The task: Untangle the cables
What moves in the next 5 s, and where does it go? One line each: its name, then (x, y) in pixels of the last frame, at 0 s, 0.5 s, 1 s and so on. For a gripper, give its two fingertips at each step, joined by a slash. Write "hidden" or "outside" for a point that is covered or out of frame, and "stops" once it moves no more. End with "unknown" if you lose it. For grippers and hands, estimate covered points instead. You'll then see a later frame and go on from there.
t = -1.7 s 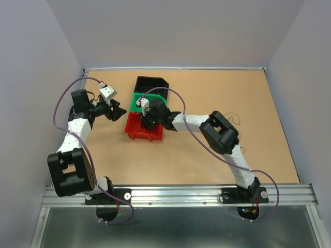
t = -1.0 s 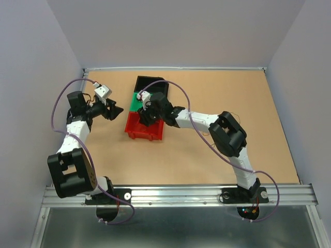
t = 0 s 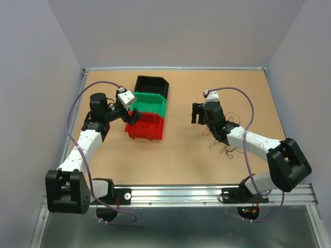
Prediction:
thin orange cable: (211, 131) (211, 131) (211, 131) (207, 128) (194, 117) (176, 107) (175, 106) (170, 105) (159, 107) (156, 112) (153, 117)
short dark cable: (221, 135) (221, 135) (221, 135) (220, 135) (212, 133) (206, 136) stops
robot's left gripper: (133, 101)/(143, 114) (152, 87)/(163, 100) (152, 92)/(164, 103) (154, 95)/(165, 107) (160, 98)/(169, 113) (165, 102)/(172, 118) (167, 105)/(173, 121) (169, 113)/(169, 113) (154, 110)/(154, 110) (139, 123)/(139, 123) (133, 115)/(140, 124)
robot's right gripper: (190, 114)/(204, 113) (194, 118)/(205, 119) (196, 118)/(196, 118) (191, 108)/(191, 108) (174, 105)/(174, 105) (169, 95)/(169, 95) (168, 93)/(168, 93) (169, 92)/(169, 92) (159, 106)/(159, 106) (150, 119)/(150, 119) (149, 125)/(149, 125)

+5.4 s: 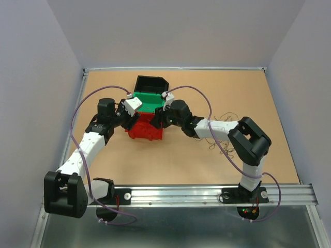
short dark cable: (206, 136) (206, 136) (206, 136) (206, 136) (205, 142) (194, 122) (180, 97) (163, 81) (143, 81) (142, 93) (144, 75)
robot's left gripper: (130, 112)/(138, 120) (141, 108)/(149, 120) (183, 113)/(188, 127) (210, 124)/(213, 139) (213, 138)/(213, 138) (199, 117)/(199, 117) (186, 74)/(186, 74) (173, 38)/(173, 38) (153, 54)/(153, 54) (146, 68)/(146, 68) (142, 39)/(142, 39)
robot's right gripper: (149, 123)/(155, 119) (168, 114)/(182, 111) (221, 109)/(235, 118) (235, 108)/(247, 118) (236, 109)/(248, 120) (221, 110)/(234, 117) (199, 113)/(213, 113) (186, 116)/(199, 112) (188, 112)/(200, 107) stops

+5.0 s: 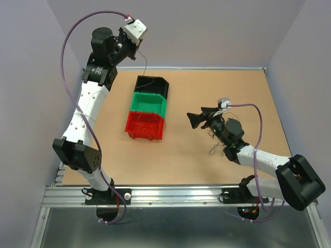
short dark cable: (144, 75) (142, 79) (148, 88) (146, 103) (147, 106) (147, 108) (148, 108) (148, 108) (148, 107) hidden hidden
robot's left gripper: (142, 39)/(142, 39) (145, 43)/(145, 43) (151, 62)/(151, 62) (150, 83)/(150, 83) (145, 90)/(145, 90) (147, 104)/(147, 104) (145, 97)/(146, 103) (141, 86)/(146, 99) (164, 87)/(173, 104) (166, 101)/(176, 116) (165, 98)/(175, 113)
robot's right gripper: (188, 112)/(200, 107) (188, 112)/(200, 107) (188, 112)/(201, 107) (188, 111)/(201, 106) (178, 117)/(187, 112) (171, 114)/(176, 110) (171, 114)/(176, 110) (176, 109)/(184, 106) (216, 108)/(228, 114) (226, 121)/(234, 128) (229, 112)/(232, 115)

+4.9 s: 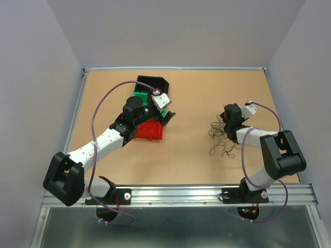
tangle of long dark cables: (224, 136) (223, 134) (211, 128) (206, 127) (203, 127) (203, 130) (197, 123) (189, 113) (188, 102) (192, 99) (192, 102)
robot's left gripper: (165, 98)/(176, 113) (164, 98)/(175, 113) (176, 98)/(185, 114) (187, 105)/(191, 114) (192, 108)/(193, 111) (194, 110)/(194, 110) (192, 112)/(192, 112) (194, 90)/(194, 90) (188, 62)/(188, 62) (131, 52)/(131, 52) (114, 52)/(114, 52)
robot's right gripper: (227, 112)/(233, 117) (231, 104)/(231, 104) (205, 98)/(205, 98) (192, 101)/(192, 101) (191, 101)/(191, 101) (191, 100)/(195, 99) (196, 108)/(204, 106) (185, 122)/(192, 117) (193, 113)/(193, 113) (221, 114)/(221, 114) (225, 109)/(225, 109)

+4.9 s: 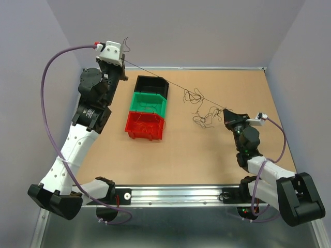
tangle of long dark cables: (195, 101) (183, 105) (167, 106) (167, 114) (177, 120) (182, 114) (180, 113) (184, 108) (191, 109) (192, 119) (191, 124)
robot's left gripper: (120, 53)/(120, 53) (95, 49)/(95, 49) (116, 45)/(116, 45) (136, 54)/(136, 54) (170, 60)/(170, 60) (182, 30)/(182, 30) outside outside (123, 14)/(123, 14) (175, 92)/(175, 92) (190, 115)/(190, 115)
robot's right gripper: (226, 110)/(226, 110) (224, 108)/(224, 108) (213, 115)/(222, 117) (189, 120)/(195, 107) (176, 112)/(179, 94) (166, 106)/(167, 101) (177, 121)/(177, 120) (195, 115)/(196, 115) (203, 114)/(203, 113) (201, 113)/(201, 113) (196, 112)/(196, 112)

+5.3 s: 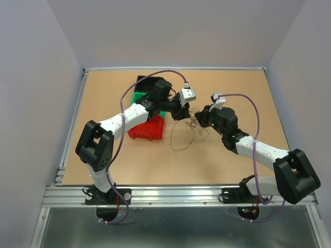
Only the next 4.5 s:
robot's left gripper: (189, 112)/(191, 116) (183, 101)/(186, 110) (184, 106)/(187, 116) (185, 110)/(185, 110) (185, 108)/(185, 108) (184, 104)/(184, 104) (184, 103)/(187, 109) (184, 102)/(190, 115) (185, 103)/(189, 112) (184, 106)/(188, 118)
robot's right gripper: (194, 113)/(195, 113) (192, 115)/(192, 115) (190, 116)/(190, 116) (188, 117)/(188, 117) (190, 116)/(190, 116) (204, 112)/(204, 112) (203, 112)/(203, 112) (190, 117)/(190, 117) (187, 120)/(187, 120) (187, 120)/(188, 120)

